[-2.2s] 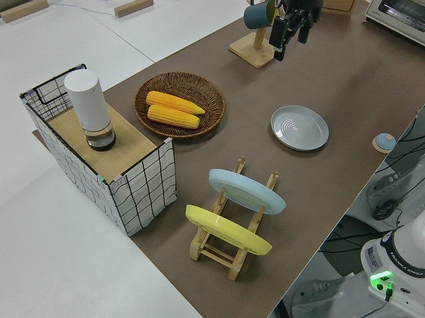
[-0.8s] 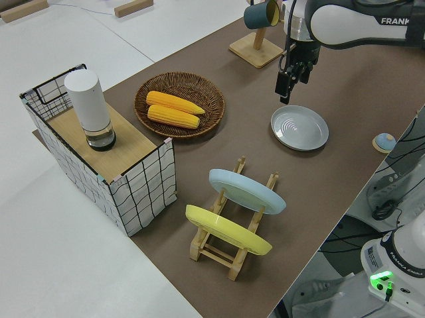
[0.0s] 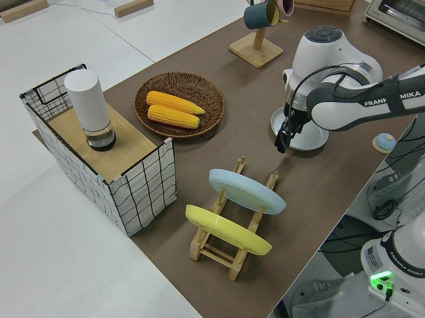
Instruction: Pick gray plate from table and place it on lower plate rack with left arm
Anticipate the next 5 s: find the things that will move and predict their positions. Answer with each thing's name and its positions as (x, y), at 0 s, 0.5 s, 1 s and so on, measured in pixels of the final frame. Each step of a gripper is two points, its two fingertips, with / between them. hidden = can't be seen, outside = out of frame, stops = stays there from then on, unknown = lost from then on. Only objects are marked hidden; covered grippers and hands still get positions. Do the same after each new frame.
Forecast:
gray plate: (299, 128) (299, 128) (299, 128) (299, 128) (301, 126) (303, 123) (306, 119) (308, 110) (309, 97) (306, 104) (300, 119)
black robot gripper: (281, 152)/(299, 131) (282, 152)/(298, 133) (283, 153)/(297, 135) (285, 150)/(293, 140) (288, 145)/(291, 141) (291, 138)/(294, 134) (294, 131)/(296, 127) (295, 120)/(298, 115) (297, 106)/(299, 101) (296, 108)/(299, 103) (295, 115)/(297, 111)

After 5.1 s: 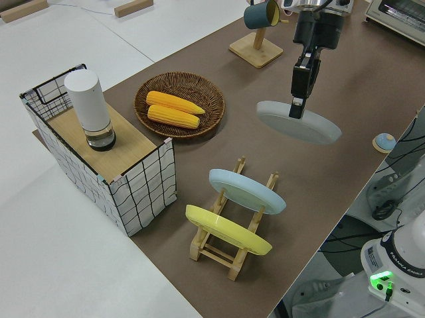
gray plate: (299, 123) (289, 136) (281, 144) (274, 150) (266, 156) (264, 159) (262, 162) stops
black robot gripper: (295, 117)/(297, 113) (291, 126)/(293, 122) (285, 133)/(287, 129) (279, 139)/(281, 135) (273, 145)/(275, 141) (270, 149)/(274, 143) (268, 149)/(272, 142) (270, 130)/(274, 121) (272, 110)/(276, 101) (273, 89)/(281, 77) (272, 64)/(288, 49)

